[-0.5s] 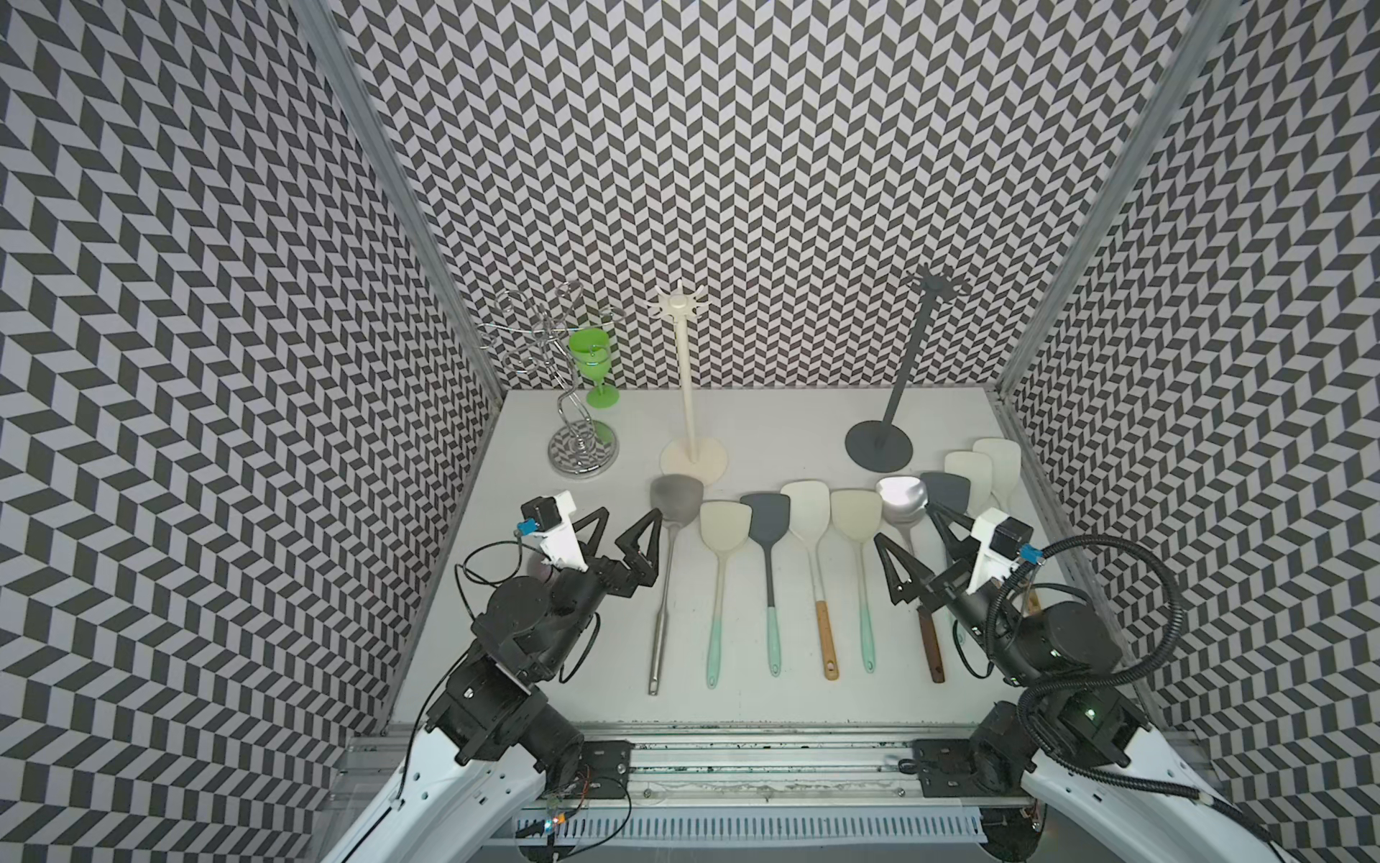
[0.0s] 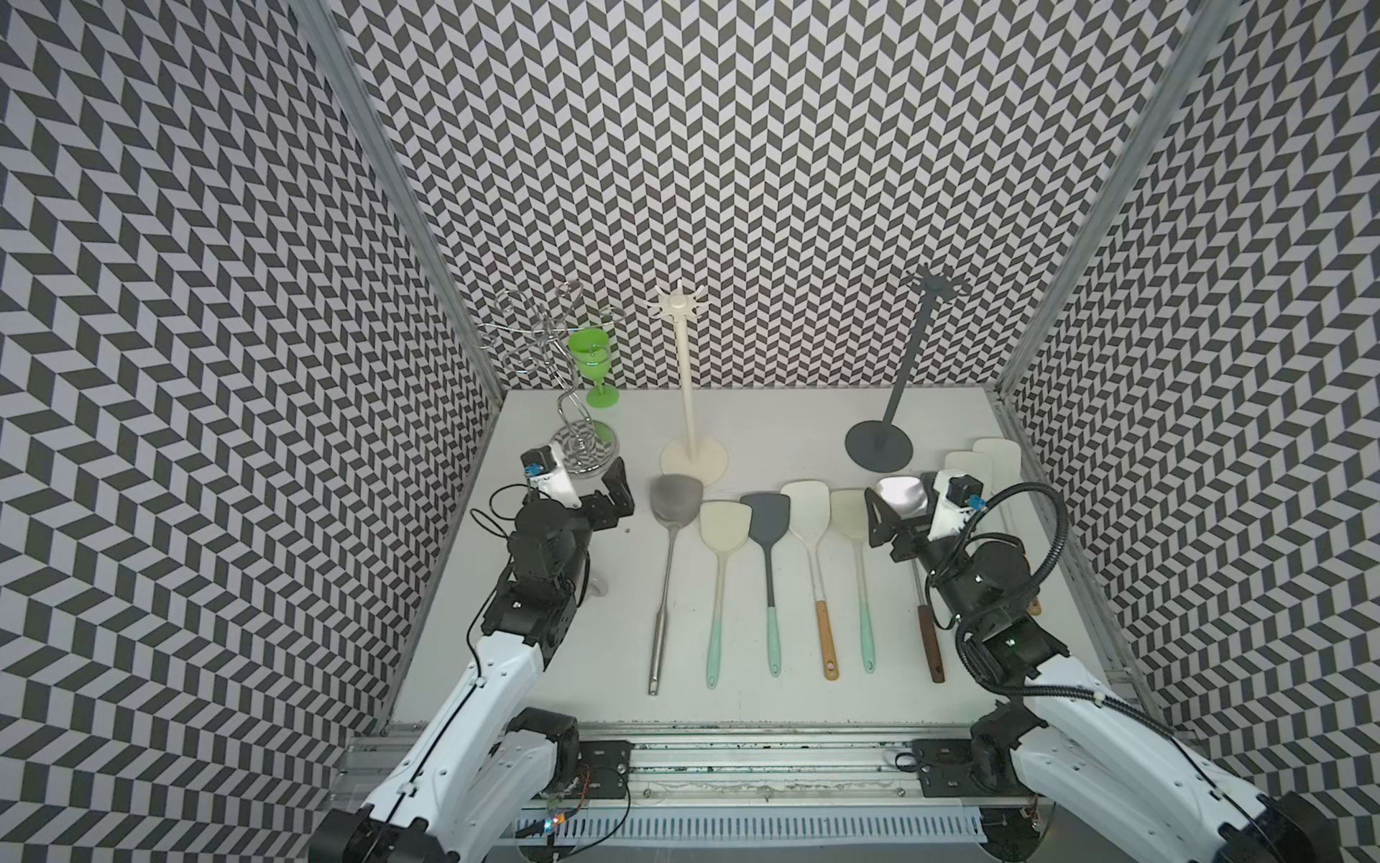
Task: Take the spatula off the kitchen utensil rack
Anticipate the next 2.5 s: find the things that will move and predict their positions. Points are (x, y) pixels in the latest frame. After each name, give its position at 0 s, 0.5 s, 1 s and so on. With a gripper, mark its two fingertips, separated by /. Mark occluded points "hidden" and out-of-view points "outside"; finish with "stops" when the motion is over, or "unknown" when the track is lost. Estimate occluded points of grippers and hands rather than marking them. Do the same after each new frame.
robot's left gripper: (566, 473)/(622, 462) (514, 519)/(567, 501) (541, 495)/(593, 490) (566, 484)/(619, 490) (562, 496)/(614, 499) (563, 496)/(616, 499)
robot's right gripper: (870, 489)/(924, 479) (944, 495)/(1000, 510) (954, 509)/(1009, 528) (936, 506)/(991, 516) (923, 490)/(977, 496) (912, 486)/(966, 487)

